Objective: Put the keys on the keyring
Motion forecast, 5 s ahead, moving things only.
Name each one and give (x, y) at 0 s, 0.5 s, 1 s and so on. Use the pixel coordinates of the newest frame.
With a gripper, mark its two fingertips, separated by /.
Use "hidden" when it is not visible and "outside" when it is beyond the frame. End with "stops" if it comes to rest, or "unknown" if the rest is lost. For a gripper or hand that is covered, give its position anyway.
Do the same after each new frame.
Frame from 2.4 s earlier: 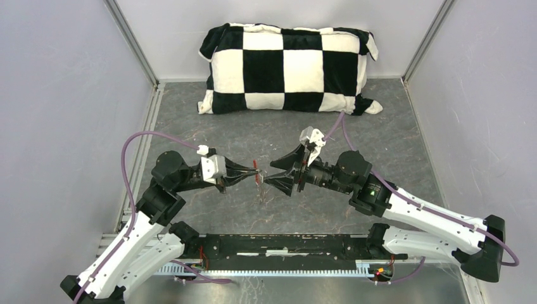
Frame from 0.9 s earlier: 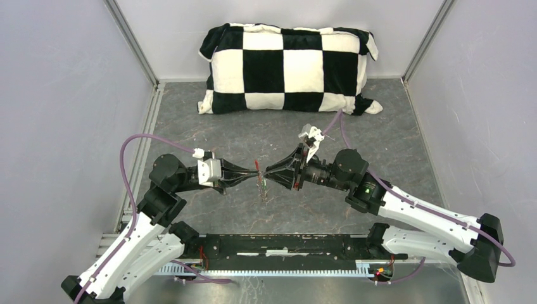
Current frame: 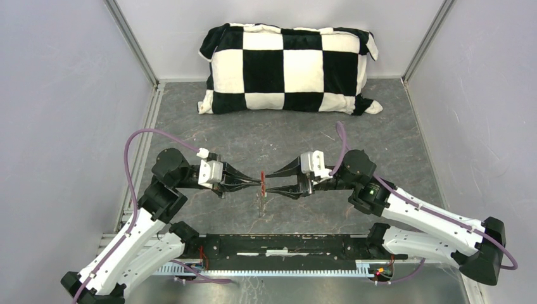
robot's left gripper: (261, 182)/(261, 182) (261, 184)/(261, 184) (262, 180)/(261, 185) (258, 187)/(258, 189) (257, 186)/(256, 189) (255, 183)/(254, 188) (254, 178)/(252, 189) (250, 173)/(250, 187) (254, 178)/(254, 187) (253, 183)/(253, 185) (253, 184)/(253, 184)
robot's right gripper: (266, 188)/(266, 176) (264, 182)/(264, 182) (262, 179)/(262, 179) (260, 182)/(260, 182) (257, 183)/(257, 183) stops

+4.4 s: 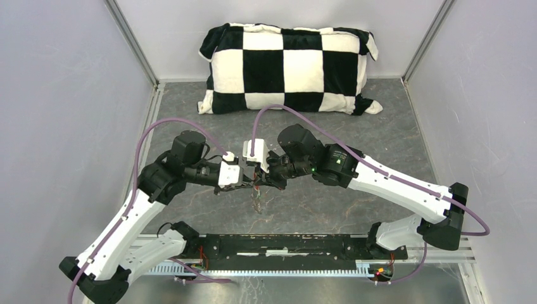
metal keyring with red handle: (257, 191) (256, 191) (257, 177) (260, 170) (264, 175) (264, 176) (263, 179) (263, 180) stops
key with green tag: (258, 192) hidden (263, 179) (267, 174) (267, 166) (267, 174) (268, 179) (267, 181) stops
robot's left gripper: (253, 183)/(253, 186) (253, 184)/(253, 184) (258, 172)/(258, 172) (261, 162)/(261, 162) (261, 162)/(261, 162) (262, 163)/(262, 163) (262, 168)/(262, 168) (263, 170)/(263, 170) (263, 171)/(263, 171) (262, 165)/(262, 170) (260, 175)/(259, 179)
robot's right gripper: (255, 182)/(255, 182) (255, 184)/(255, 184) (265, 175)/(269, 164) (267, 162)/(268, 158) (270, 160)/(270, 160) (264, 167)/(265, 164) (273, 173)/(274, 162) (267, 174)/(267, 164) (264, 171)/(264, 170) (263, 164)/(263, 164) (264, 173)/(264, 173)

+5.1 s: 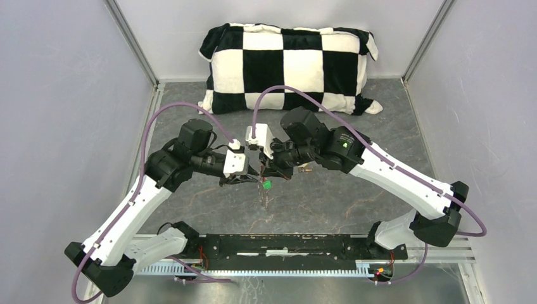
metal keyring with red handle: (262, 184) (259, 184) (258, 186) (260, 182) (261, 176) stops
key with green tag: (267, 184) (265, 184) (262, 186) (263, 183) (266, 177) (267, 173) (267, 171) (268, 173) (270, 175) stops
robot's left gripper: (259, 176)/(259, 180) (258, 176)/(257, 180) (257, 176)/(257, 176) (257, 175)/(257, 175) (262, 158)/(262, 158) (261, 159)/(261, 159) (260, 160)/(260, 160) (260, 161)/(260, 161) (261, 162)/(261, 162) stops
robot's right gripper: (262, 173)/(262, 173) (259, 175)/(259, 175) (258, 176)/(258, 176) (266, 172)/(270, 161) (271, 167)/(276, 155) (270, 162)/(271, 153) (266, 164)/(265, 159) (266, 162)/(266, 162) (264, 166)/(264, 165) (265, 160)/(267, 153) (268, 165)/(268, 154)

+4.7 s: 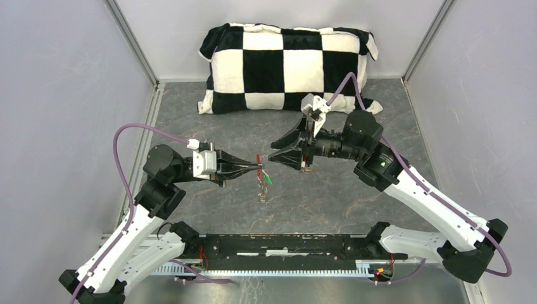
metal keyring with red handle: (261, 175) (262, 175) (263, 175) (264, 176) (264, 181) (264, 185) (263, 187) (262, 187) (262, 184) (263, 176) (265, 171)
key with green tag: (268, 177) (268, 177) (269, 177) (270, 179) (270, 183) (269, 187) (268, 189) (266, 189) (267, 183) (269, 174) (272, 168)
robot's left gripper: (261, 165)/(261, 165) (264, 166)/(264, 166) (263, 165)/(263, 165) (263, 169)/(263, 169) (263, 169)/(263, 177) (261, 172)/(261, 177) (257, 171)/(257, 180) (257, 174)/(257, 178) (257, 178)/(257, 178) (260, 169)/(260, 169) (265, 157)/(265, 157)
robot's right gripper: (269, 157)/(271, 146) (267, 167)/(266, 157) (264, 170)/(263, 161) (263, 167)/(263, 167) (263, 169)/(263, 169) (260, 177)/(260, 177) (260, 179)/(260, 179) (258, 179)/(258, 179) (256, 178)/(256, 177) (275, 163)/(281, 150) (273, 164)/(275, 153)

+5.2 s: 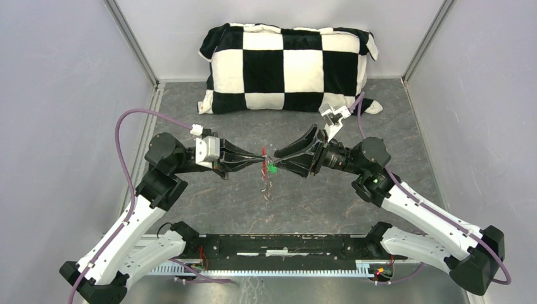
metal keyring with red handle: (265, 171) (265, 171) (263, 171) (260, 172) (256, 175) (262, 174) (266, 178) (267, 180) (264, 182) (262, 185) (260, 185)
key with green tag: (273, 168) (271, 170) (269, 172) (270, 172) (271, 171) (268, 176) (268, 179) (269, 180) (268, 184) stops
robot's left gripper: (265, 157)/(265, 157) (264, 161)/(264, 161) (264, 161)/(264, 161) (264, 161)/(264, 161) (264, 162)/(264, 162) (263, 165)/(263, 165) (265, 168)/(265, 168) (264, 168)/(264, 168) (264, 170)/(264, 170) (262, 172)/(262, 177) (259, 177)/(259, 177)
robot's right gripper: (274, 161)/(275, 153) (271, 162)/(270, 156) (270, 161)/(270, 160) (268, 160)/(268, 160) (263, 160)/(263, 158) (277, 159)/(279, 148) (270, 167)/(270, 157) (266, 172)/(265, 163) (266, 168)/(266, 168) (263, 173)/(263, 173) (259, 178)/(260, 173)

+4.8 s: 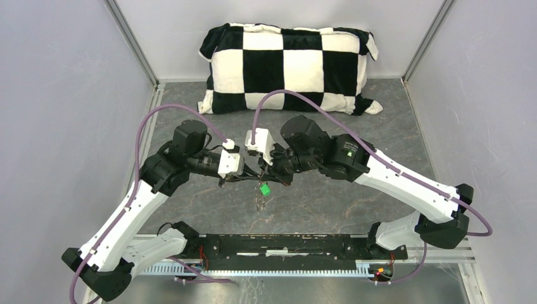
metal keyring with red handle: (260, 186) (261, 183) (265, 173) (262, 179) (256, 180) (254, 173) (266, 177) (265, 179) (262, 161) (260, 156) (261, 151)
key with green tag: (265, 189) (265, 183) (268, 178) (266, 182) (268, 189) (270, 182) (270, 181) (267, 177) (267, 161) (266, 151) (267, 147)
robot's left gripper: (260, 178)/(260, 178) (258, 174)/(258, 174) (262, 168)/(262, 168) (262, 172)/(262, 172) (262, 173)/(262, 173) (261, 170)/(261, 170) (263, 172)/(263, 172) (263, 175)/(263, 175) (262, 152)/(262, 152) (259, 143)/(259, 143) (254, 130)/(263, 151)
robot's right gripper: (261, 177)/(261, 177) (277, 170)/(285, 153) (268, 184)/(268, 167) (265, 181)/(264, 171) (260, 183)/(260, 182) (260, 175)/(260, 175) (265, 176)/(265, 176) (266, 177)/(270, 164) (270, 173)/(281, 146) (252, 173)/(269, 151) (261, 157)/(261, 157)

